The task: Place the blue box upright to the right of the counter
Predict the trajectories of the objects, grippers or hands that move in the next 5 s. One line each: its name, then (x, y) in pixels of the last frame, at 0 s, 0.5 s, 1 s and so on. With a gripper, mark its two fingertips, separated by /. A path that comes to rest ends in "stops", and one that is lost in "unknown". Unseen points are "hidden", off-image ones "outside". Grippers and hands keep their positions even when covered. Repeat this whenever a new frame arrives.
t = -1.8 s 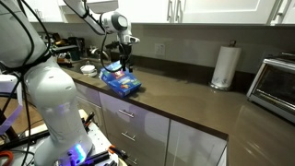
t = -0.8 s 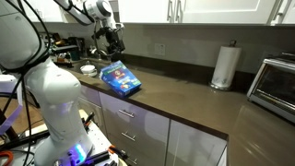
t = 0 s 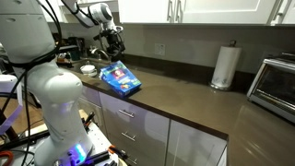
blue snack box: (120, 79) (120, 79) (120, 79) (120, 79) (120, 79) (121, 80) (123, 81) (127, 85) (129, 89) (129, 89) (131, 90)
gripper: (123, 58)/(115, 60) (124, 57)/(115, 60) (122, 58)/(114, 60) (114, 61)/(105, 62) (116, 68)/(109, 71) (117, 72)/(112, 74) (119, 67)/(114, 69) (123, 65)/(116, 68) (122, 69)/(115, 71) (118, 75)/(110, 76) (120, 81)/(111, 81)

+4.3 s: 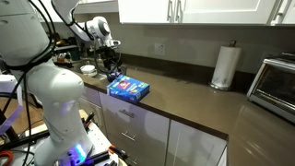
blue snack box: (129, 89) (130, 90) (132, 90) (133, 91) (135, 91) (137, 90) (137, 84) (140, 81) (145, 80) (150, 78) (158, 77)
gripper: (120, 72)/(112, 73) (118, 78)/(109, 79) (125, 82)/(116, 83) (132, 82)/(124, 85) (134, 83)/(129, 85) (132, 81)/(131, 81) (135, 71)/(134, 71) (141, 65)/(141, 66) (148, 62)/(148, 63) (154, 60)/(154, 60) (163, 60)/(163, 60)

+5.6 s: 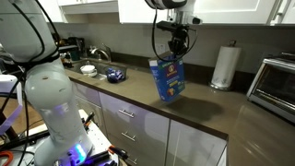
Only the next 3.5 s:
blue snack box: (168, 78) (174, 80) (180, 82) (184, 84) stops
gripper: (175, 61)/(175, 61) (184, 61)/(184, 61) (191, 65)/(190, 65) (194, 71)/(194, 70) (197, 73)/(192, 68) (199, 67)/(189, 59) (190, 60)/(179, 54) (174, 56)/(164, 51)

